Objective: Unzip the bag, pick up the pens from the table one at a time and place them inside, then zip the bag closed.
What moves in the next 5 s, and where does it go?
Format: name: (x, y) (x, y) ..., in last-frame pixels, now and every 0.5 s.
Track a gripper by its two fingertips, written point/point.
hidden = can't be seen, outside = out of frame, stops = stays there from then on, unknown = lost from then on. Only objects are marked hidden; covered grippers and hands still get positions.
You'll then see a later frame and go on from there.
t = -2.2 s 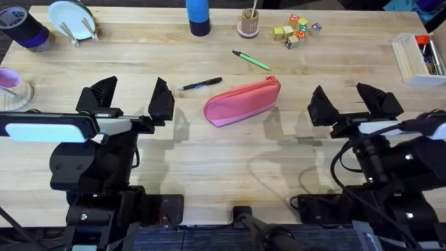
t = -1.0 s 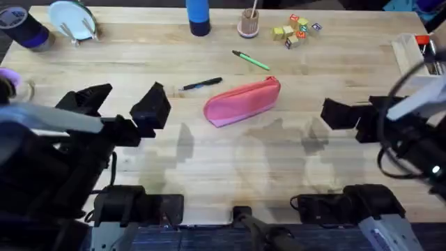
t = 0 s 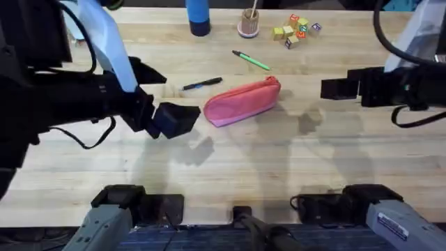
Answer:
robot's left gripper: (167, 80)/(196, 105) (171, 76)/(196, 109) (179, 79)/(199, 109) (200, 83)/(213, 109) (214, 90)/(224, 113) (220, 100)/(220, 100) stops
robot's right gripper: (327, 88)/(366, 86) (327, 88)/(367, 85) (327, 88)/(367, 85) (327, 88)/(367, 85) (327, 88)/(367, 85) (325, 84)/(363, 80) (303, 65)/(332, 61) (292, 46)/(320, 48) (285, 48)/(311, 51) (283, 51)/(309, 54) (269, 61)/(292, 68)

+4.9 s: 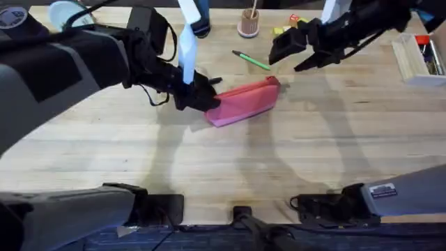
robot's right gripper: (272, 60)/(295, 66) (259, 65)/(282, 71) (253, 68)/(275, 73) (254, 73)/(270, 76) (260, 75)/(264, 76) (263, 76)/(263, 76) (268, 64)/(269, 64) (276, 53)/(276, 53) (263, 51)/(288, 53) (264, 55)/(289, 57) (264, 64)/(289, 66)

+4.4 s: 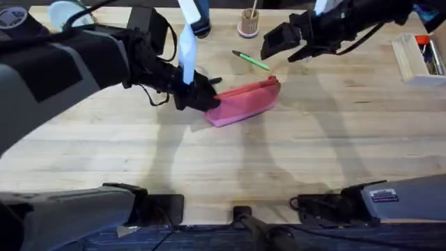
robot's right gripper: (264, 55)/(289, 57) (264, 63)/(290, 65) (261, 70)/(285, 72) (255, 74)/(279, 75) (254, 78)/(276, 79) (263, 79)/(271, 79) (265, 78)/(271, 79) (271, 76)/(271, 76) (272, 67)/(272, 67) (250, 71)/(250, 71) (212, 80)/(212, 80)

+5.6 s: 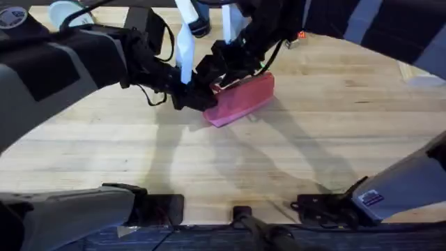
robot's left gripper: (218, 100)/(218, 100) (218, 97)/(220, 102) (213, 92)/(224, 116) (187, 63)/(204, 93) (181, 64)/(200, 94) (181, 64)/(200, 94) (181, 64)/(200, 94) (181, 64)/(200, 94) (181, 64)/(200, 94) (175, 64)/(195, 93) (172, 59)/(192, 88)
robot's right gripper: (204, 84)/(218, 83) (227, 65)/(258, 60) (233, 69)/(263, 58) (248, 48)/(248, 48) (251, 56)/(251, 56) (247, 75)/(247, 75) (243, 85)/(243, 85) (242, 91)/(241, 89) (249, 106)/(238, 79) (251, 100)/(243, 68) (269, 75)/(273, 33)

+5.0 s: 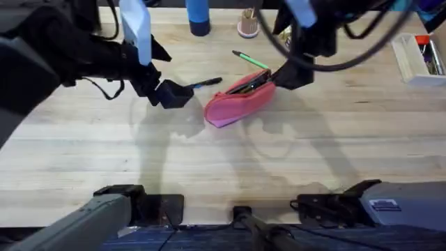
black pen: (201, 84) (201, 84) (201, 84) (201, 84) (201, 84) (201, 84) (202, 85) (205, 90) (213, 79) (238, 66) (267, 71)
robot's left gripper: (172, 59)/(192, 88) (179, 50)/(196, 78) (183, 61)/(196, 87) (185, 72)/(196, 97) (187, 74)/(197, 98) (187, 78)/(198, 100) (194, 89)/(197, 95) (197, 93)/(197, 93) (199, 84)/(199, 84) (227, 68)/(227, 68) (257, 76)/(257, 76)
robot's right gripper: (269, 75)/(273, 33) (276, 69)/(282, 25) (275, 67)/(282, 22) (273, 66)/(284, 23) (273, 66)/(284, 24) (273, 66)/(284, 24) (273, 66)/(284, 24) (278, 76)/(289, 35) (306, 74)/(327, 20) (313, 89)/(337, 39) (315, 89)/(339, 39)

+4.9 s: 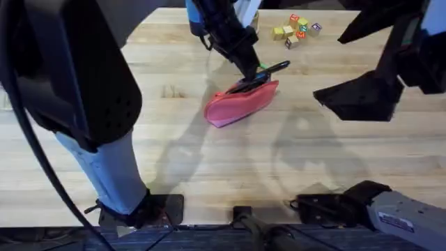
black pen: (266, 73) (274, 66) (257, 83) hidden hidden hidden hidden hidden hidden hidden hidden
robot's left gripper: (252, 77)/(252, 77) (262, 71)/(262, 71) (249, 87)/(249, 87) (239, 93)/(239, 93) (224, 90)/(238, 100) (227, 86)/(248, 102) (198, 55)/(221, 71) (189, 51)/(209, 69) (184, 29)/(206, 60) (175, 13)/(202, 57) (175, 12)/(202, 56)
robot's right gripper: (315, 89)/(339, 39) (315, 89)/(339, 39) (315, 89)/(339, 39) (315, 89)/(339, 39) (315, 89)/(339, 39) (315, 89)/(339, 39) (305, 64)/(333, 18) (271, 43)/(295, 14) (259, 46)/(281, 26) (256, 57)/(275, 39) (253, 70)/(271, 54)

